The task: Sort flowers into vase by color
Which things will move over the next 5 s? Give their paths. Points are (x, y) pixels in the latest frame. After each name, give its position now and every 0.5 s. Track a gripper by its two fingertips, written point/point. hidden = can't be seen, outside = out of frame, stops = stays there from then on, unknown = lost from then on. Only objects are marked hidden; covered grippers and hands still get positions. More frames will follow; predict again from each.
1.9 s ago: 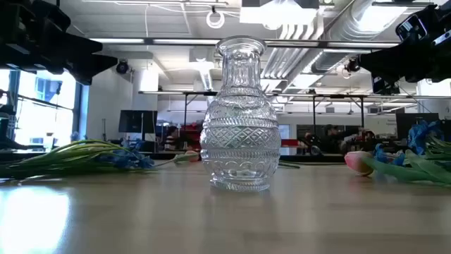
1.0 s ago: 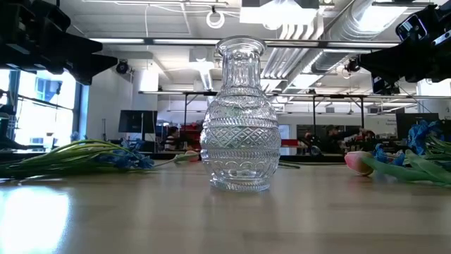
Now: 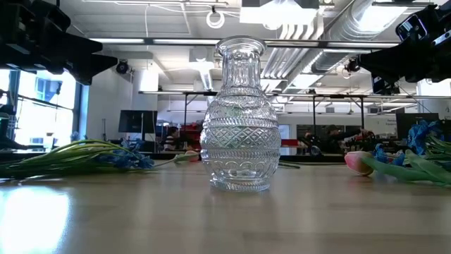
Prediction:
pink tulip with green stem: (400, 167) (400, 167) (400, 167) (400, 167) (400, 167) (400, 167) (400, 167) (348, 102) hidden (245, 18) (245, 40)
robot's right gripper: (360, 61)/(358, 62) (360, 61)/(358, 62) (360, 61)/(358, 62) (361, 15)/(359, 17) (340, 45)/(341, 50) (441, 128)/outside outside (392, 138)/(392, 138) outside outside outside

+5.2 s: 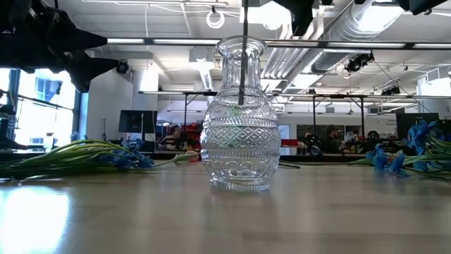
pink tulip with green stem: (245, 49) (245, 54) (242, 75) stops
blue flower bunch: (421, 153) (421, 153) (421, 153) (421, 153) (421, 153) (380, 121) (303, 61) (257, 35) (235, 35) (227, 56) (217, 62)
robot's right gripper: outside outside/(264, 1) outside outside outside outside (289, 67)/(289, 67) (237, 26)/(237, 26) (229, 54)/(229, 55) (232, 68)/(238, 77) (259, 60)/(266, 72)

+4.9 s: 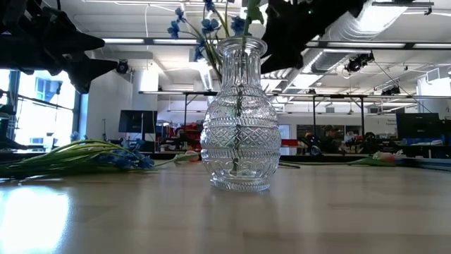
pale pink tulip with green stem: (161, 163) (161, 163) (161, 163) (161, 163) (161, 163) (161, 163) (161, 163) (162, 162) (150, 103) (103, 31) (55, 9)
robot's left gripper: (117, 65)/(106, 47) (117, 65)/(106, 47) (121, 77)/(116, 60) (136, 108)/(143, 101) (162, 133)/(174, 133) (166, 155)/(179, 157) (171, 149)/(184, 148) (171, 162)/(177, 162) (167, 101)/(167, 101) outside outside
robot's right gripper: (251, 61)/(258, 73) (308, 76)/(315, 88) (320, 137)/(333, 144) (291, 114)/(305, 125) (294, 116)/(307, 123) (293, 115)/(308, 123) (293, 115)/(307, 123) (294, 114)/(308, 123) (287, 54)/(299, 66) outside outside

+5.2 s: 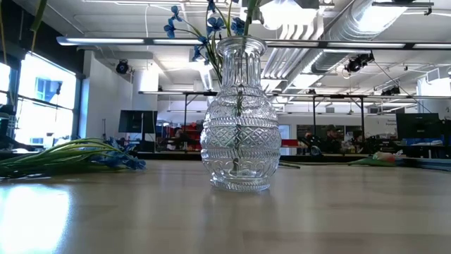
pale pink tulip with green stem: (39, 13) (35, 14) (76, 18) (222, 13) (244, 20) (238, 53) (238, 75) stops
robot's left gripper: outside outside outside outside outside outside outside outside outside (24, 126)/(22, 119) (19, 161)/(26, 158)
robot's right gripper: outside outside outside outside outside outside outside outside (339, 94)/(342, 109) (306, 32)/(306, 55) (303, 53)/(305, 72)

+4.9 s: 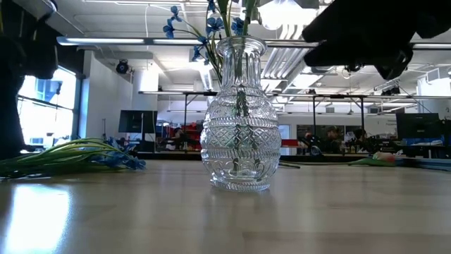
blue flower bunch: (72, 159) (75, 159) (89, 130) (106, 34) hidden hidden hidden hidden hidden hidden hidden
robot's left gripper: (18, 156)/(24, 152) (27, 179)/(31, 180) (49, 146)/(49, 146) (94, 19)/(94, 19) outside outside outside outside outside outside outside
robot's right gripper: (303, 41)/(305, 62) (306, 72)/(308, 91) outside outside outside outside outside outside outside outside outside

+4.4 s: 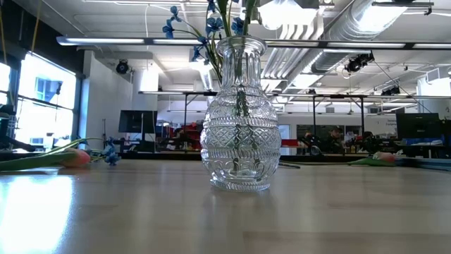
blue flower bunch: hidden hidden hidden hidden hidden hidden hidden (276, 22) (253, 24) (242, 32) (238, 42)
robot's right gripper: outside outside outside outside outside outside outside (254, 35)/(254, 35) (242, 28)/(242, 28) (244, 37)/(244, 37) (238, 50)/(238, 50)

